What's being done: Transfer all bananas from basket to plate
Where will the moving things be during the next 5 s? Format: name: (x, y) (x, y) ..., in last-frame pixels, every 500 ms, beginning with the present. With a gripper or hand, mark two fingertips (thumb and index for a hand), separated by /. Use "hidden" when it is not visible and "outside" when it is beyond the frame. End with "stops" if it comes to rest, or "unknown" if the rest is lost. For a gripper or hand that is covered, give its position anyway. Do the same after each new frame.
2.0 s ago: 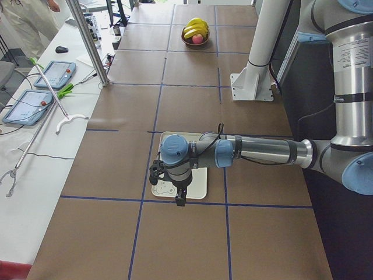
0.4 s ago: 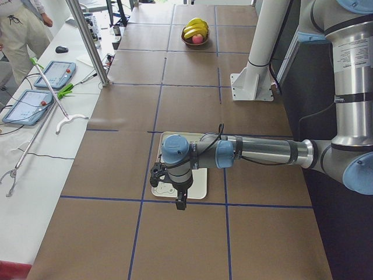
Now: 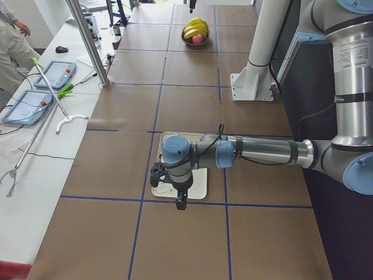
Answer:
bright yellow banana: (196, 22) (195, 22) (195, 23) (194, 23) (193, 21) (191, 19) (186, 20) (184, 32) (183, 41) (185, 49) (187, 55)
human hand on the right: (22, 32)/(27, 36) (16, 30)/(21, 33) (11, 36)/(16, 40) (11, 58)/(15, 63) (13, 67)/(17, 72) (6, 68)/(8, 72) (7, 70)/(10, 74) (15, 70)/(19, 74) (21, 69)/(25, 73) stops
human hand on the left: outside outside outside (7, 61)/(11, 66) (10, 70)/(15, 74) (4, 72)/(6, 75) (5, 74)/(9, 78) (14, 73)/(19, 77) (20, 72)/(25, 76) (20, 71)/(25, 75) (17, 72)/(22, 76)
robot's left gripper: (184, 206)/(188, 185) (184, 206)/(188, 185) (185, 207)/(188, 186) (185, 208)/(188, 187) (185, 207)/(188, 186) (176, 189)/(183, 170) (160, 160)/(168, 143) (165, 139)/(171, 122) (173, 112)/(173, 96) (178, 87)/(175, 71) (179, 74)/(174, 60)
robot's right gripper: (191, 12)/(194, 8) (194, 19)/(196, 14) (197, 22)/(198, 17) (196, 23)/(197, 21) (195, 20)/(196, 18) (192, 17)/(193, 15) (188, 22)/(188, 21) (187, 33)/(186, 32) (185, 43)/(185, 43) (185, 48)/(185, 49) (190, 54)/(190, 55)

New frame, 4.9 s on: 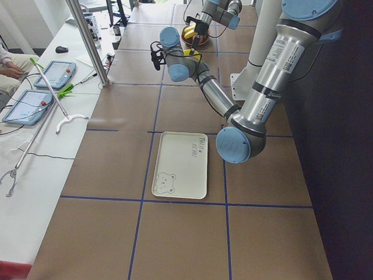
bright yellow banana: (188, 54) (187, 56) (185, 58) (185, 60) (185, 60) (184, 63) (181, 69) (180, 81) (184, 109) (182, 134) (177, 154)
human hand on the right: (19, 69)/(23, 73) (18, 68)/(22, 73) (18, 68)/(22, 72) (17, 68)/(22, 72) (17, 68)/(22, 72) (17, 68)/(21, 72) (16, 67)/(20, 72) (17, 66)/(21, 71) (25, 63)/(29, 67) (28, 64)/(32, 68) (28, 65)/(31, 68)
robot's left gripper: (178, 76)/(174, 61) (182, 68)/(175, 55) (186, 64)/(178, 52) (188, 65)/(180, 53) (186, 63)/(182, 56) (186, 63)/(183, 58) (183, 68)/(180, 63) (178, 86)/(175, 81) (183, 113)/(181, 108) (181, 138)/(180, 133) (173, 162)/(172, 156)
robot's right gripper: (189, 54)/(189, 54) (191, 55)/(191, 56) (191, 56)/(191, 57) (192, 57)/(192, 57) (192, 57)/(192, 57) (193, 56)/(193, 57) (196, 54)/(196, 56) (191, 48)/(192, 49) (189, 39)/(189, 37) (194, 30)/(192, 24) (195, 29)/(192, 23)

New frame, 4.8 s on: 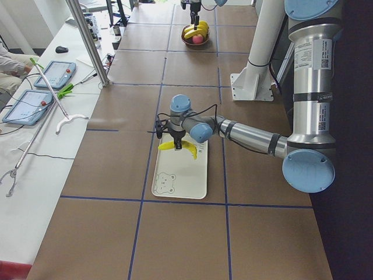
bright yellow banana: (178, 146) (176, 163) (174, 175) (174, 176) stops
robot's left gripper: (176, 153)/(175, 147) (171, 172)/(170, 166) (172, 181)/(170, 175) (173, 185)/(170, 172) (168, 166)/(167, 150) (167, 158)/(167, 141) stops
robot's right gripper: (195, 29)/(192, 23) (195, 29)/(192, 23) (195, 29)/(192, 23) (195, 29)/(192, 23) (196, 27)/(193, 21) (197, 29)/(193, 24) (196, 31)/(192, 26) (197, 32)/(193, 27) (198, 34)/(194, 29) stops

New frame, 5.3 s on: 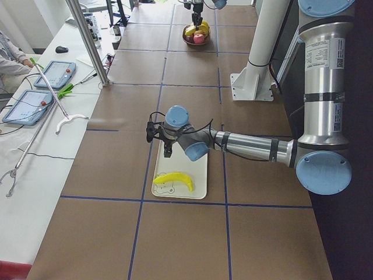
darker yellow banana: (196, 29) (192, 34) (190, 42) (193, 54) (195, 66) (195, 67) (194, 69) (194, 69) (194, 69) (194, 69) (193, 77)
robot's left gripper: (166, 154)/(167, 137) (167, 128)/(168, 112) (174, 102)/(171, 86) (180, 85)/(175, 70) (185, 77)/(180, 63) (187, 75)/(181, 62) (187, 75)/(181, 62) (186, 74)/(181, 64) (187, 74)/(182, 64) (186, 72)/(184, 67) (186, 73)/(183, 68)
robot's right gripper: (197, 30)/(195, 28) (190, 29)/(188, 29) (189, 41)/(188, 41) (193, 57)/(192, 57) (192, 65)/(191, 65) (191, 67)/(190, 67) (191, 68)/(190, 68) (191, 68)/(190, 68) (191, 68)/(190, 68) (191, 68)/(190, 68) (193, 64)/(191, 64)

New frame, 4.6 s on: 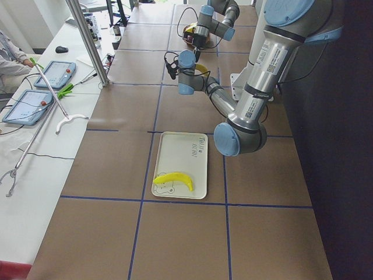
darker yellow banana: (194, 69) (192, 79) (190, 90) (185, 122) (179, 154) (176, 169) stops
robot's left gripper: (186, 72)/(184, 67) (186, 76)/(183, 71) (182, 97)/(179, 92) (177, 125)/(174, 121) (172, 159)/(170, 154) (169, 172)/(167, 165) (168, 165)/(164, 149) (167, 143)/(165, 126) (170, 139)/(169, 122) stops
robot's right gripper: (192, 67)/(190, 67) (194, 63)/(192, 63) (191, 55)/(190, 55) (186, 51)/(186, 49) (189, 47)/(187, 42) (190, 46)/(188, 42) (190, 46)/(188, 41) (198, 38)/(194, 33) (202, 29)/(197, 24) stops

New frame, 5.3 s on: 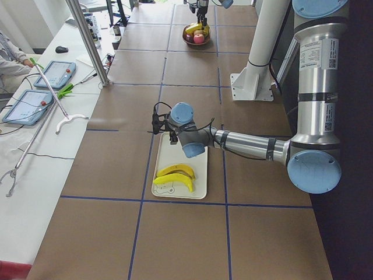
yellow banana: (197, 28) (197, 28) (197, 28) (197, 28) (197, 28) (196, 29) (194, 37) (192, 45) (191, 54) (191, 64) (191, 69)
robot's left gripper: (172, 139)/(171, 123) (172, 139)/(171, 123) (172, 140)/(171, 123) (172, 140)/(171, 123) (172, 139)/(171, 123) (172, 137)/(171, 120) (173, 120)/(173, 103) (173, 99)/(171, 83) (175, 85)/(171, 69) (179, 75)/(175, 60) (183, 73)/(179, 58)
robot's right gripper: (202, 29)/(199, 23) (201, 30)/(198, 24) (201, 31)/(198, 25) (200, 30)/(199, 27) (200, 30)/(199, 27) (200, 28)/(198, 25) (194, 32)/(192, 31) (192, 44)/(191, 44) (194, 58)/(192, 58) (192, 67)/(191, 67) (191, 69)/(190, 70)

